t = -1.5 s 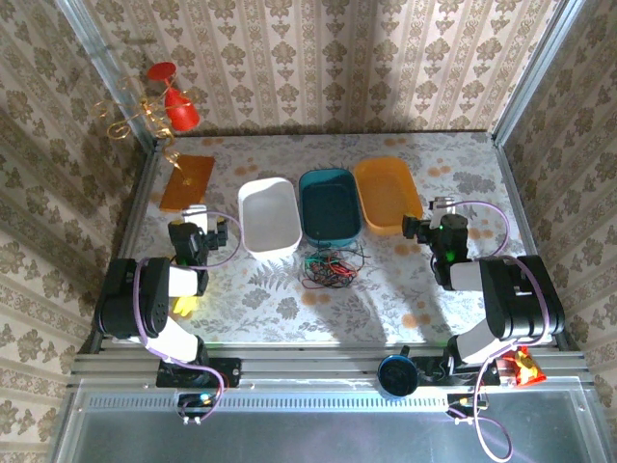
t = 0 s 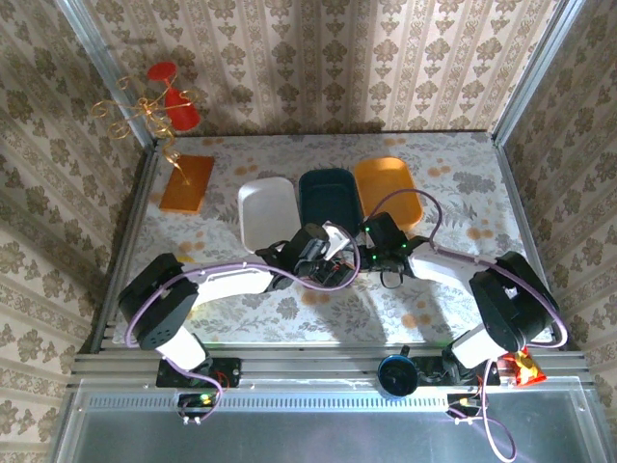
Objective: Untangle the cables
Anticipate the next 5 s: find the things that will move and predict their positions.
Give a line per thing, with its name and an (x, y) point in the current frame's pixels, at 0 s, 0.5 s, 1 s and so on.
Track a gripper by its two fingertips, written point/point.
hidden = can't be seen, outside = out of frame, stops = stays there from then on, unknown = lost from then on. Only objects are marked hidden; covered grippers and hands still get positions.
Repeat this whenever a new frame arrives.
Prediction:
black cable: (339, 262) (346, 264) (353, 265) (357, 266) (352, 266) (351, 266) (354, 264) (368, 251) (394, 231) (434, 193) (404, 184)
black cable: (334, 265) (336, 266) (339, 267) (341, 267) (341, 267) (341, 267) (342, 267) (345, 267) stops
red cables: (335, 268) (342, 268) (349, 268) (354, 269) (353, 271) (353, 272) (351, 271) (352, 268) stops
robot's left gripper: (324, 242)/(348, 267) (328, 250)/(344, 268) (331, 252)/(345, 266) (334, 254)/(346, 268) (335, 255)/(348, 270) (337, 256)/(349, 271) (337, 256)/(349, 272) (337, 256)/(349, 272) (334, 256)/(348, 273) (333, 256)/(348, 276) (329, 256)/(345, 276)
robot's right gripper: (358, 260)/(360, 260) (371, 241)/(372, 241) (391, 235)/(392, 235) (387, 259)/(404, 262) (363, 263)/(378, 262) (366, 262)/(379, 261) (360, 268)/(366, 267) (369, 256)/(369, 256) (420, 224)/(421, 224) (465, 184)/(466, 185) (430, 168)/(431, 168)

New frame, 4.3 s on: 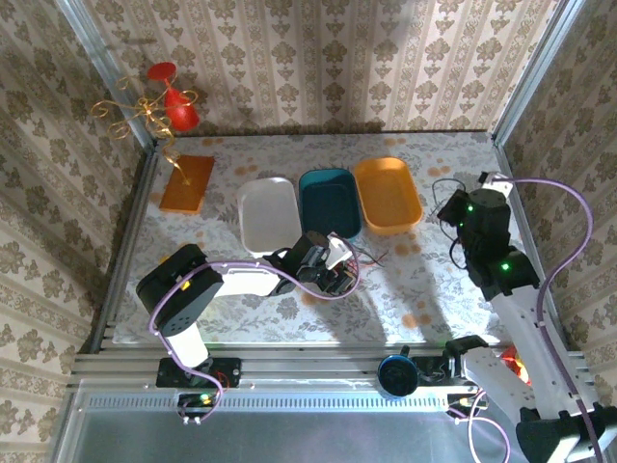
black cable: (445, 197) (413, 185) (388, 183) (382, 188) (379, 194) stops
black cable: (347, 266) (347, 266) (347, 266) (347, 266) (347, 266) (347, 266) (347, 266) (356, 259) (379, 245) (407, 230) (437, 215)
black cable: (335, 273) (335, 273) (335, 273) (335, 273) (335, 273) (335, 273) (335, 273) (335, 273) (336, 273) (344, 271) (411, 263)
red cables: (352, 265) (350, 265) (349, 265) (349, 265) (349, 265) (349, 265) (349, 265) (349, 265) (348, 266) (351, 266) (419, 251)
robot's left gripper: (333, 256)/(348, 275) (329, 256)/(346, 276) (328, 255)/(344, 275) (327, 256)/(344, 276) (327, 256)/(343, 276) (326, 256)/(343, 276) (326, 256)/(343, 276) (326, 256)/(343, 277) (326, 256)/(343, 277) (323, 260)/(340, 281) (321, 263)/(338, 283)
robot's right gripper: (461, 193)/(461, 193) (445, 166)/(446, 167) (409, 176)/(410, 176) (393, 193)/(399, 195) (389, 172)/(402, 176) (369, 250)/(380, 249) (371, 268)/(379, 268) (394, 248)/(395, 248) (452, 209)/(453, 210) (502, 191)/(503, 192) (494, 176)/(494, 176)

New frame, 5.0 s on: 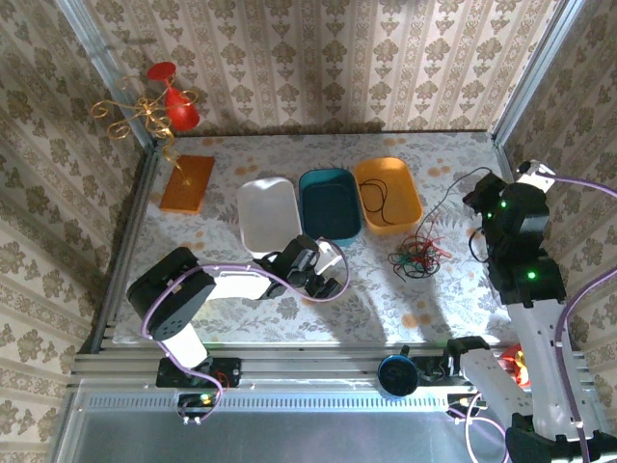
black cable: (439, 214) (434, 214) (432, 214) (435, 216) (424, 215) (404, 198) (402, 178) (405, 165) (408, 151) (397, 140) (382, 128)
black cable: (415, 262) (415, 262) (416, 264) (414, 274) (390, 285) (361, 292) (356, 291) stops
red cables: (423, 250) (423, 250) (425, 252) (430, 258) (402, 261) (373, 269) (366, 268) stops
green cables: (411, 261) (411, 261) (411, 262) (409, 269) (382, 276) (350, 281) (343, 280) stops
robot's left gripper: (321, 263)/(338, 283) (385, 231)/(397, 257) (408, 247)/(415, 269) (418, 259)/(418, 259) (378, 266)/(379, 266) (351, 272)/(351, 273) (345, 270)/(345, 270) stops
robot's right gripper: (491, 176)/(492, 176) (478, 181)/(478, 181) (473, 184)/(474, 184) (472, 182)/(473, 182) (467, 160)/(468, 161) (458, 108)/(458, 108) (470, 43)/(471, 43) outside/(466, 0) (431, 85)/(432, 85) (440, 71)/(441, 71) (440, 37)/(441, 37)

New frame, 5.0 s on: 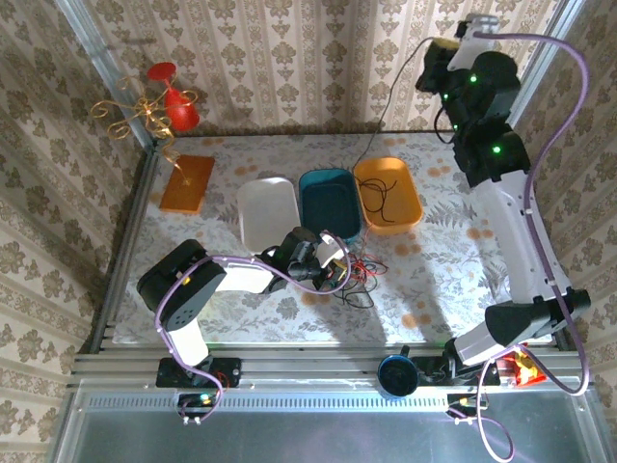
black cable: (381, 127) (386, 159) (391, 192) (391, 198) stops
robot's right gripper: (438, 41)/(438, 41) (435, 100)/(436, 100) (443, 139)/(444, 139) (402, 176)/(402, 176) (372, 190)/(386, 191) (383, 165)/(402, 168) (415, 167)/(428, 172) (417, 170)/(418, 170) (384, 187)/(384, 187) (379, 197)/(381, 198) (378, 186)/(391, 190)

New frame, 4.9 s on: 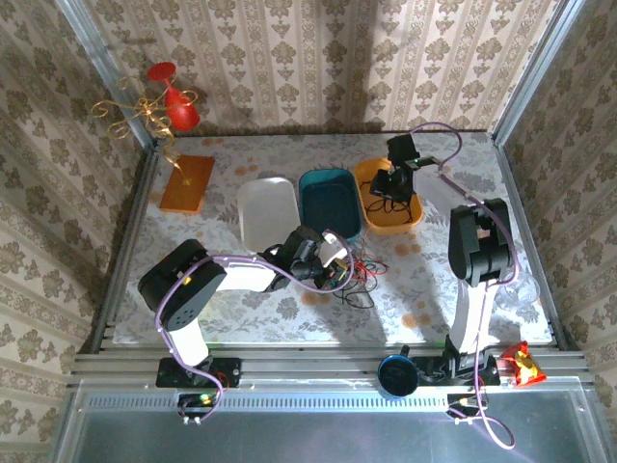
black cable: (354, 290) (354, 290) (354, 290) (354, 290) (357, 291) (401, 256) (436, 212) (429, 184) (422, 151) (400, 131) (392, 170)
robot's right gripper: (376, 191)/(387, 195) (385, 189)/(398, 192) (367, 271)/(377, 271) (359, 292)/(367, 292) (362, 289)/(369, 288) (405, 244)/(406, 244) (462, 185)/(463, 185) (494, 107)/(495, 107) (468, 44)/(470, 44) (416, 63)/(417, 63) (404, 149)/(405, 149)

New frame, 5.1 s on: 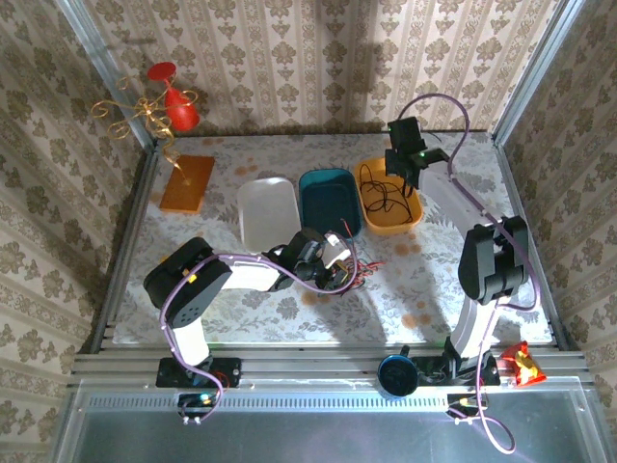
black cable: (391, 177) (391, 196) (400, 202) (403, 204) (403, 205) (403, 205) (403, 205) (396, 203) (388, 201) stops
robot's right gripper: (404, 160)/(405, 160) (397, 186)/(397, 186) (390, 190)/(405, 190) (406, 185)/(421, 188) (432, 201)/(442, 212) (426, 195)/(432, 207) (426, 203)/(428, 207) (414, 190)/(414, 190) (380, 187)/(380, 187) (377, 195)/(385, 198) (388, 196)/(398, 199)

